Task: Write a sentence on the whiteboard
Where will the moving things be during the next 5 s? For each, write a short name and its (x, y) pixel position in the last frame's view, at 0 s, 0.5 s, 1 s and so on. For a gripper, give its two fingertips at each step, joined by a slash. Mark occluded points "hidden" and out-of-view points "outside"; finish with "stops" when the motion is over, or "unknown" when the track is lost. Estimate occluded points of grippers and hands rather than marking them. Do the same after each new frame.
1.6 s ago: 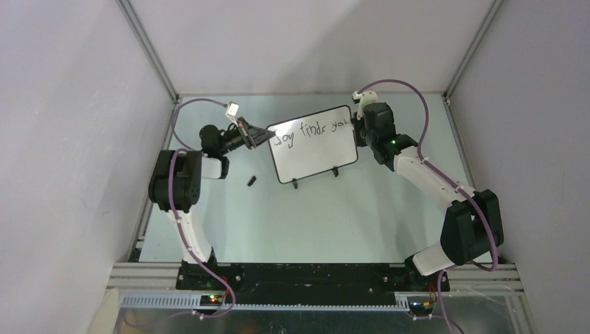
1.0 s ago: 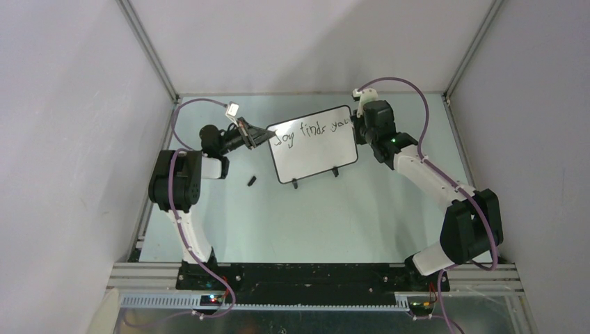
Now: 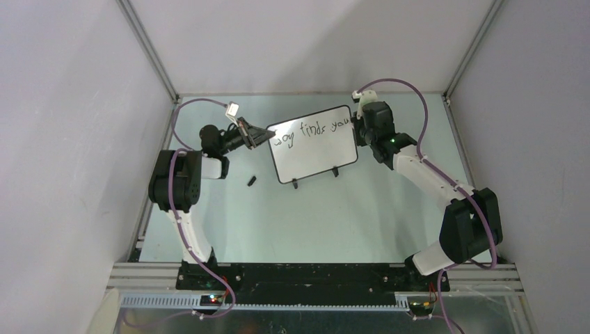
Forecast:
black marker: (356, 124) (343, 138) (329, 152) (321, 159) (314, 164) (307, 170) (305, 168) (305, 165) stops
robot's right gripper: (359, 131)/(360, 131) (359, 132)/(360, 132) (331, 141)/(331, 141) (320, 157)/(321, 156) (313, 171)/(313, 170) (306, 171)/(307, 170) (308, 172)/(308, 172) (308, 168)/(308, 168) (309, 171)/(309, 171) (310, 174)/(311, 174) (307, 169)/(308, 169)

